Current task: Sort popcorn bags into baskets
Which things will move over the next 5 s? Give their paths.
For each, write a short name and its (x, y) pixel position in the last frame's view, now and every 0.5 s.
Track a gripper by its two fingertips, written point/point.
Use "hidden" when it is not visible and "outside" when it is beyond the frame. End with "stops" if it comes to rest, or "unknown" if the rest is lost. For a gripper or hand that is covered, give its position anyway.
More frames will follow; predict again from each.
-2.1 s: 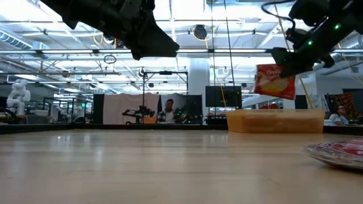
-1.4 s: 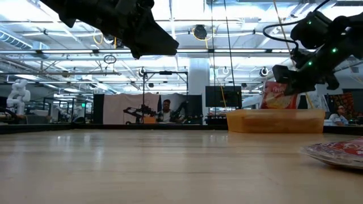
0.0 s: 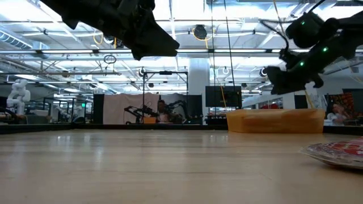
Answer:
red popcorn bag: (346, 153) (346, 153) (346, 153) (346, 153) (346, 153) (330, 151) (288, 144) (260, 137) (260, 137) (262, 134) (269, 121)
robot's left gripper: (177, 53)/(178, 47) (177, 54)/(179, 47) (176, 54)/(178, 47) (176, 38)/(176, 26) (191, 66)/(192, 54) (206, 45)/(208, 29) (200, 63)/(205, 53) (184, 97)/(190, 91) (206, 122)/(216, 135) (212, 142)/(213, 148) (212, 106)/(212, 106)
robot's right gripper: (272, 93)/(277, 93) (287, 112)/(288, 112) (273, 96)/(274, 96) (262, 66)/(261, 67) (356, 81)/(353, 83) outside (257, 136)/(257, 136) (231, 82)/(231, 83) (262, 85)/(262, 86) (266, 87)/(266, 88) (264, 90)/(265, 96)

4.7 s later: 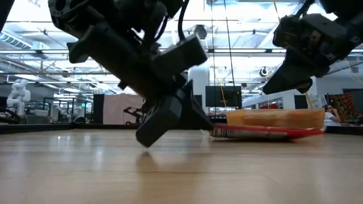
red popcorn bag: (263, 133) (273, 114) (271, 113) (276, 109) (265, 117) (259, 113) (253, 104) (248, 96) (233, 80) (218, 63) (216, 47)
robot's left gripper: (211, 127)/(212, 128) (215, 86)/(215, 86) (216, 78)/(216, 78) (219, 70)/(219, 71) (206, 78)/(206, 78) (187, 87)/(187, 101) (203, 76)/(211, 69) (232, 78)/(239, 71) (226, 67)/(226, 66) (204, 52)/(204, 51) (204, 40)/(204, 39)
robot's right gripper: (265, 91)/(265, 92) (265, 97)/(268, 105) (243, 92)/(240, 109) (257, 102)/(243, 123) (252, 99)/(246, 108) (239, 100)/(239, 101) (245, 81)/(245, 82) (248, 76)/(247, 76) (251, 64)/(248, 70) (257, 78)/(255, 86) (243, 53)/(241, 61)

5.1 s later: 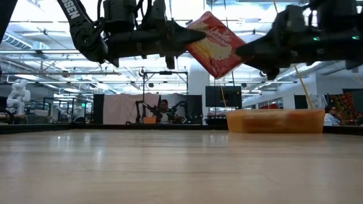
red popcorn bag: (217, 44) (217, 44) (229, 48) (244, 60) (252, 75) (258, 89) (251, 89) (252, 101) (253, 107) (253, 108) (250, 105)
robot's left gripper: (204, 37)/(204, 35) (204, 37)/(204, 31) (196, 61)/(204, 53) (201, 58)/(208, 48) (204, 53)/(210, 43) (203, 52)/(210, 43) (203, 48)/(210, 38) stops
robot's right gripper: (236, 52)/(236, 60) (226, 55)/(226, 56) (241, 54)/(242, 54) (254, 64)/(255, 65) (261, 80)/(262, 81) (267, 96)/(268, 96) (257, 94)/(258, 94) (258, 101)/(260, 103) (254, 99)/(260, 103) (255, 99)/(263, 102) (252, 94)/(260, 99)

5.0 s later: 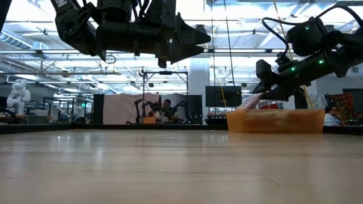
robot's left gripper: (204, 49)/(210, 39) (205, 46)/(211, 35) (204, 48)/(210, 37) (204, 48)/(210, 37) (204, 48)/(210, 37) (195, 39)/(199, 27) (166, 65)/(170, 59) (154, 78)/(156, 76) (157, 73)/(160, 69) (149, 71)/(149, 71) (123, 66)/(123, 66)
robot's right gripper: (252, 94)/(260, 99) (261, 94)/(269, 97) (248, 83)/(253, 84) (250, 113)/(250, 113) (244, 96)/(245, 96) (239, 58)/(239, 58) (251, 66)/(251, 66) (264, 81)/(264, 81) (268, 79)/(268, 79) (279, 72)/(279, 72) (289, 59)/(289, 59)

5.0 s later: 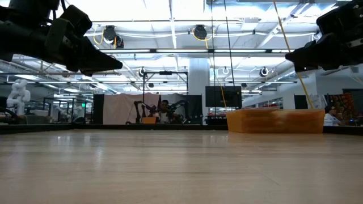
robot's left gripper: (123, 66)/(123, 66) (119, 61)/(119, 61) (113, 55)/(113, 54) (104, 50)/(103, 50) (94, 43)/(94, 42) (83, 35)/(82, 34) (79, 41)/(78, 41) (81, 44)/(80, 44) (83, 52)/(82, 51) stops
robot's right gripper: (289, 59)/(289, 59) (291, 50)/(291, 50) (289, 47)/(289, 47) (289, 42)/(289, 42) stops

